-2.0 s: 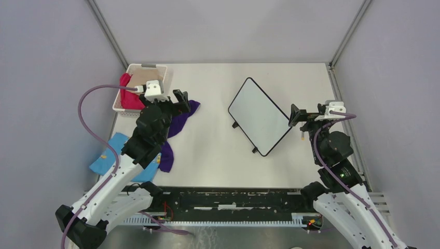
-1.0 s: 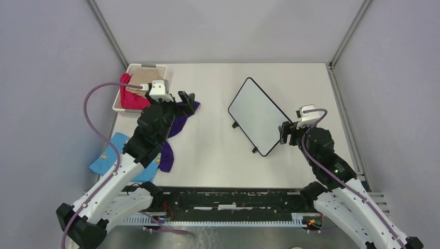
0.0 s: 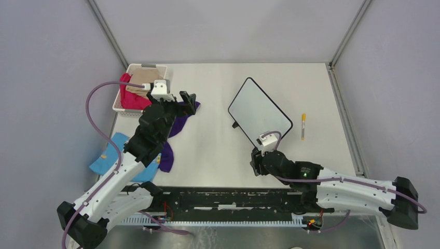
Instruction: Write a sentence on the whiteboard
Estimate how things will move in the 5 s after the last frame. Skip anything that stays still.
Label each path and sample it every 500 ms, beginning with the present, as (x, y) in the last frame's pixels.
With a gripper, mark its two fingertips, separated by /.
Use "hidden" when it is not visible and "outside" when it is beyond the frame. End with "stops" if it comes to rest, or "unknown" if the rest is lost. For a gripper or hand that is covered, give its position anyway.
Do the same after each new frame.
black-framed whiteboard: (261, 117) (261, 117) (260, 116) (262, 115) (263, 113) (259, 111) (247, 115) (232, 117) stops
robot's right gripper: (251, 162)/(262, 157) (251, 154)/(261, 152) (250, 151)/(260, 150) (255, 151)/(263, 150) (265, 145)/(270, 145) (269, 143)/(269, 143) (260, 145)/(260, 145) (254, 143)/(254, 143) (252, 145)/(258, 141) stops

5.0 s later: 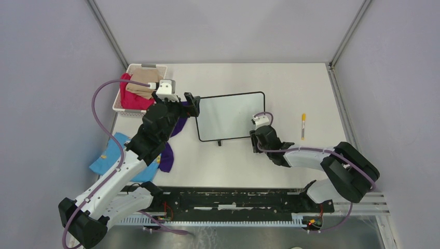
white marker pen: (303, 128) (303, 128) (303, 128) (303, 128) (303, 128) hidden (303, 128) (303, 127) (303, 126) (305, 123) (297, 116)
robot's right gripper: (253, 142)/(260, 140) (251, 140)/(256, 138) (255, 139)/(257, 138) (259, 143)/(263, 142) (268, 132)/(281, 131) (304, 117)/(315, 121) (303, 123)/(311, 125) (302, 126)/(306, 127) (302, 126)/(305, 127) (306, 126)/(306, 126) (302, 110)/(302, 110)

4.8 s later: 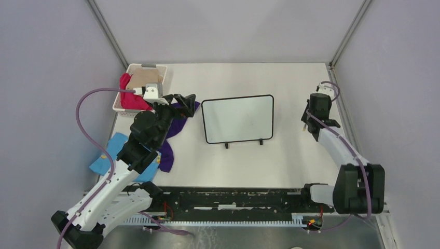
white marker pen: (307, 120) (285, 112) (261, 129) (242, 140) (234, 142) (235, 141) (236, 144) (235, 146) (237, 148) (243, 150) (255, 144)
yellow marker cap: hidden (286, 97) (260, 116) (239, 128) (231, 129) (232, 128) (234, 131) (233, 132) (230, 129) (223, 122) (217, 120)
robot's left gripper: (173, 94)/(193, 94) (176, 94)/(195, 94) (209, 98)/(222, 108) (227, 113)/(234, 126) (233, 124)/(237, 133) (235, 128)/(236, 131) (237, 132)/(238, 133) (237, 134)/(237, 135) (236, 134)/(236, 135) (227, 121)/(227, 122) (205, 125)/(206, 125)
robot's right gripper: (309, 115)/(309, 115) (287, 109)/(287, 109) (258, 133)/(258, 133) (240, 140)/(240, 140) (234, 140)/(234, 140) (234, 139)/(234, 139) (233, 147)/(235, 137) (231, 146)/(232, 138) (232, 144)/(232, 143) (235, 149)/(235, 148) (255, 138)/(256, 137)

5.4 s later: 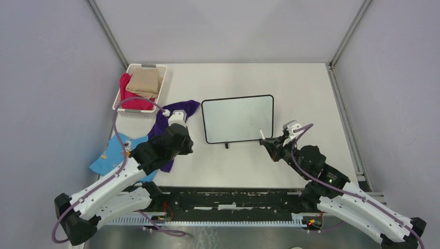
white marker pen: (265, 141) (266, 141) (265, 141) (265, 141) (265, 142) (260, 144) (245, 146) (238, 147) (238, 147) (240, 146) (236, 124)
robot's left gripper: (190, 142)/(191, 142) (187, 151)/(189, 150) (191, 151)/(192, 151) (190, 152)/(193, 152) (190, 154)/(193, 153) (191, 133)/(206, 132) (216, 124)/(224, 132) (232, 136)/(235, 144) (235, 139)/(235, 140) (234, 134)/(234, 134) (220, 110)/(220, 110)
robot's right gripper: (262, 140)/(263, 139) (263, 141)/(264, 140) (263, 141)/(264, 140) (263, 141)/(264, 140) (263, 141)/(264, 140) (255, 145)/(256, 144) (237, 145)/(238, 144) (232, 144)/(232, 143) (232, 145)/(232, 144) (235, 147)/(239, 136) (238, 135)/(241, 124)

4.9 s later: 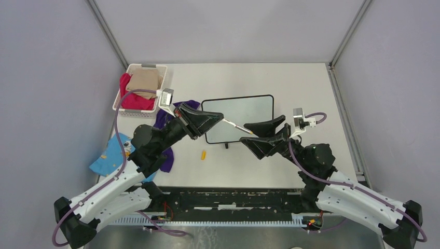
white marker pen: (236, 126) (233, 117) (234, 116) (234, 116) (234, 116) (235, 117) (235, 118) (233, 116) stops
robot's left gripper: (222, 114)/(222, 114) (218, 106)/(218, 106) (218, 106)/(218, 106) (218, 106)/(218, 106) (219, 107)/(219, 107) (221, 108)/(221, 108) (223, 110)/(223, 110) (216, 106)/(216, 106) (218, 106)/(218, 106) stops
robot's right gripper: (240, 137)/(244, 125) (234, 127)/(236, 116) (232, 118)/(233, 113) (231, 119)/(232, 114) (231, 118)/(231, 115) (231, 116)/(231, 114) (232, 115)/(232, 113) (231, 115)/(231, 113) (230, 115)/(231, 113) stops

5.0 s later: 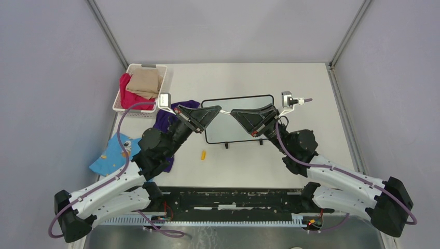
white marker pen: (233, 114) (236, 115) (266, 104) (271, 118) (270, 125) (266, 127) (263, 123) (262, 123) (262, 129) (257, 129) (251, 133)
robot's left gripper: (220, 106)/(220, 106) (222, 106)/(222, 106) (187, 111)/(197, 113) (166, 118)/(182, 121) (188, 120)/(204, 125) (197, 116)/(213, 121) (199, 116)/(218, 122) (202, 138)/(217, 142) (208, 144)/(222, 147) (183, 125)/(197, 120) (191, 113)/(205, 110)
robot's right gripper: (231, 112)/(232, 111) (233, 112)/(233, 111) (265, 103)/(266, 102) (269, 116)/(271, 115) (268, 123)/(270, 122) (262, 124)/(264, 123) (259, 121)/(261, 120) (259, 121)/(261, 120) (260, 126)/(261, 125) (255, 126)/(256, 125) (248, 131)/(249, 130)

